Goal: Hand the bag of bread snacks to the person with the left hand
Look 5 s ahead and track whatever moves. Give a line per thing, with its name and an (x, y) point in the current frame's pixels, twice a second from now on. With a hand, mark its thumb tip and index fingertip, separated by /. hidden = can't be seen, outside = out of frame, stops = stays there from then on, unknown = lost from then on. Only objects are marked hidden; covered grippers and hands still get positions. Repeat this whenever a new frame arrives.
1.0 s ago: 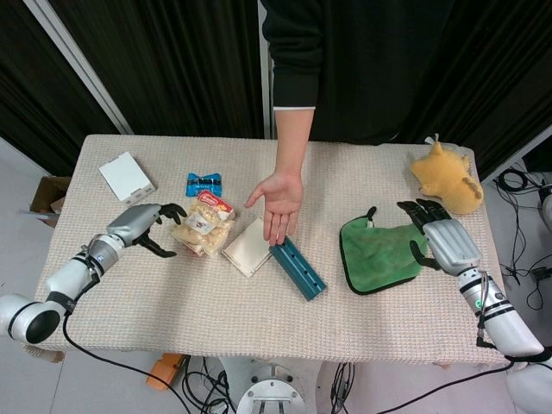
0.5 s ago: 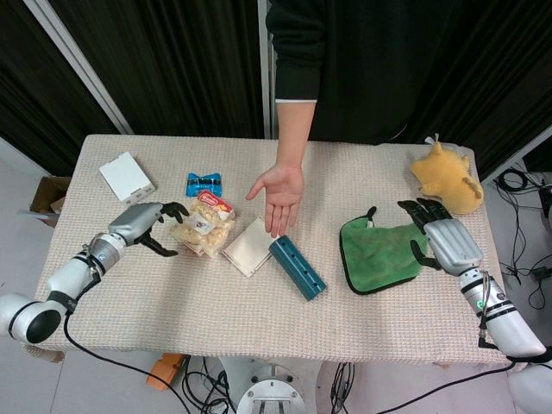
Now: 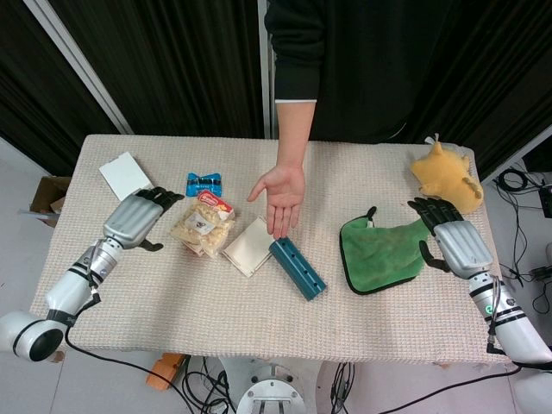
clear bag of bread snacks: (202, 228) (202, 228) (202, 229) (203, 230) (200, 217) (228, 210) (265, 210) (273, 203) (273, 199) (281, 203) (278, 205)
left robot hand: (162, 246)/(184, 197) (179, 258)/(204, 211) (188, 247)/(211, 204) (188, 244)/(207, 213) (186, 230)/(203, 198) (213, 223)/(232, 190) (250, 222)/(270, 188) (261, 216)/(285, 176) (265, 215)/(296, 160) (257, 215)/(282, 159) (174, 210)/(192, 149)
right robot hand: (422, 241)/(408, 203) (436, 240)/(425, 199) (439, 239)/(428, 199) (442, 239)/(432, 200) (450, 241)/(440, 202) (468, 245)/(461, 204) (481, 246)/(476, 205) (481, 245)/(476, 203) (481, 244)/(476, 202) (483, 243)/(479, 200) (496, 241)/(493, 197)
person's hand: (248, 200)/(270, 234) (252, 201)/(273, 234) (252, 201)/(272, 234) (251, 202)/(270, 234) (250, 202)/(268, 234) (248, 202)/(265, 234) (246, 200)/(261, 233) (245, 198)/(255, 230) (245, 196)/(255, 228) (247, 199)/(263, 230) (247, 202)/(262, 230)

